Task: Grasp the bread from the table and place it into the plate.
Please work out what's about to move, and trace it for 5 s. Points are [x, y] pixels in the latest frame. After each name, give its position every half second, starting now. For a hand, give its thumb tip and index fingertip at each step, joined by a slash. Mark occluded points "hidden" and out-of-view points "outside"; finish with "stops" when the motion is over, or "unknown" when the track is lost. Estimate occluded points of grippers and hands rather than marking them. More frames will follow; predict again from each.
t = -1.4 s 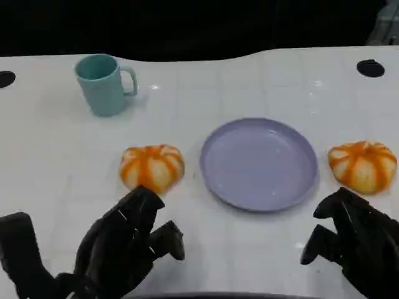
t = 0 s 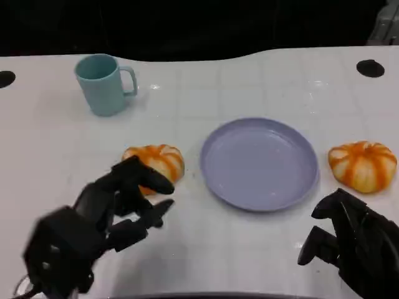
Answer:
orange-striped bread roll: [152, 169] [152, 169] [152, 169] [152, 169] [152, 169] [152, 169] [158, 150] [188, 122] [241, 116] [256, 136] [259, 159]
left black robot hand: [171, 202]/[171, 189] [162, 205]/[170, 170] [153, 208]/[168, 150] [152, 203]/[169, 143] [155, 195]/[171, 145] [157, 187]/[170, 148] [163, 170]/[169, 138] [191, 143]/[197, 113] [240, 138]/[250, 105] [255, 154]/[269, 123] [260, 170]/[276, 133]
right black robot hand: [301, 262]/[314, 215] [301, 261]/[314, 214] [302, 260]/[315, 214] [302, 262]/[315, 215] [303, 265]/[316, 218] [303, 267]/[316, 220] [303, 267]/[316, 219] [302, 267]/[315, 220] [302, 267]/[315, 220] [301, 267]/[314, 219] [300, 270]/[314, 223]

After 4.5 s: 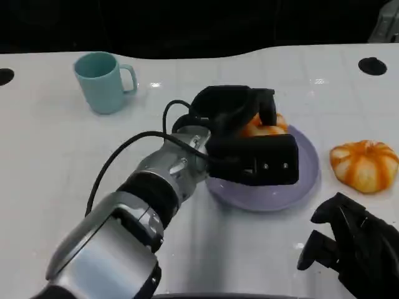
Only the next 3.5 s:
orange-striped bread roll: [256, 136] [259, 159] [255, 174] stops
left black robot hand: [255, 154]/[269, 123] [260, 170]/[276, 133] [259, 164]/[273, 117] [271, 135]/[271, 80] [241, 119]/[241, 79] [222, 163]/[215, 120] [203, 207]/[190, 161] [185, 250]/[165, 202]

